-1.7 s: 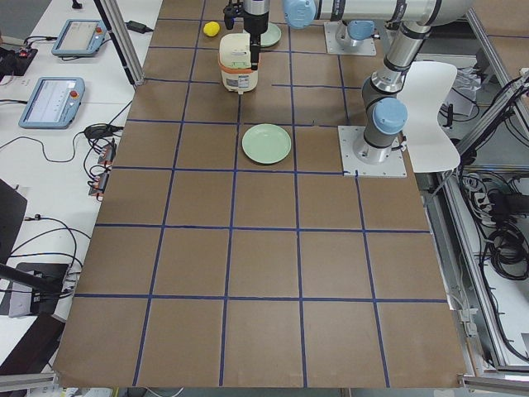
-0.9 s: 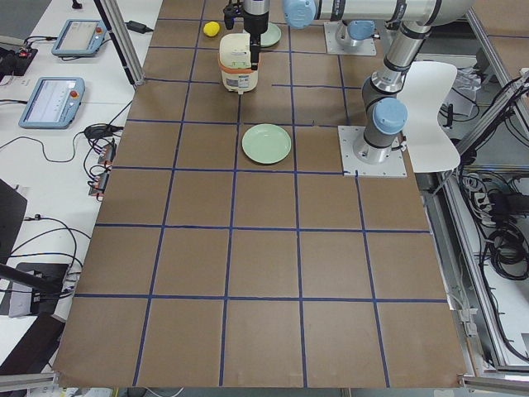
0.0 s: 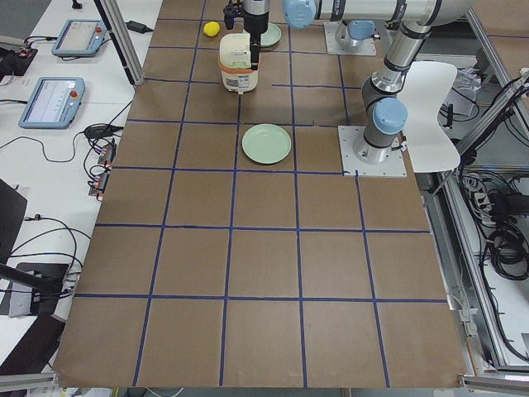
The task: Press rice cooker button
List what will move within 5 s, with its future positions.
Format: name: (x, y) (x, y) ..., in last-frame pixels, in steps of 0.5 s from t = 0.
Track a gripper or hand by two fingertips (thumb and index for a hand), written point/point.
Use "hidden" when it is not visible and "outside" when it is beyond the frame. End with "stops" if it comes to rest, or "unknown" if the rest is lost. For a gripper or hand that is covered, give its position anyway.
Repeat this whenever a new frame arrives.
robot's right gripper: outside outside outside (235, 22)/(235, 22) (235, 27)/(235, 27) (239, 30)/(239, 29) (240, 31)/(240, 31) (240, 33)/(240, 33) (240, 34)/(240, 34) (240, 33)/(240, 33) (240, 21)/(240, 21)

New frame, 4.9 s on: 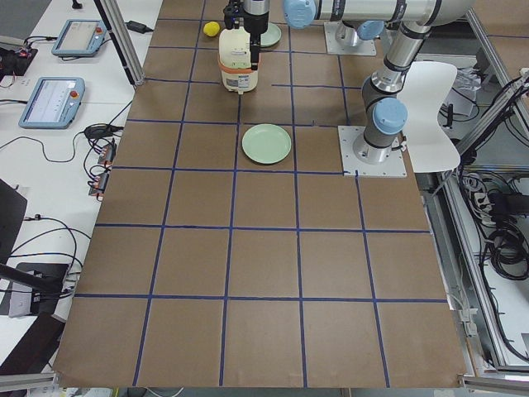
robot's right gripper: (240, 25)/(240, 24) (236, 5)/(236, 2) outside outside outside outside outside outside outside outside outside

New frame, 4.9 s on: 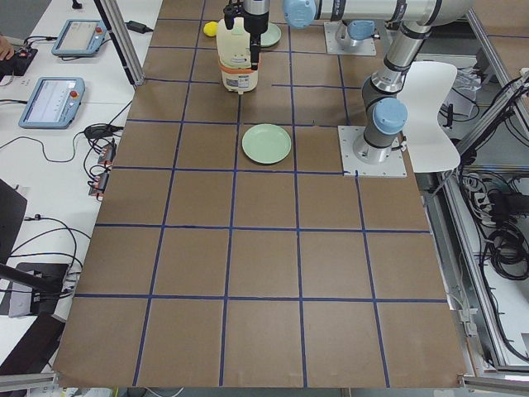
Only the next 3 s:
human hand: (12, 50)/(9, 58) (14, 50)/(10, 58) (15, 50)/(11, 57) (16, 50)/(13, 57) (17, 49)/(14, 57) (16, 44)/(13, 51) (11, 34)/(8, 39)

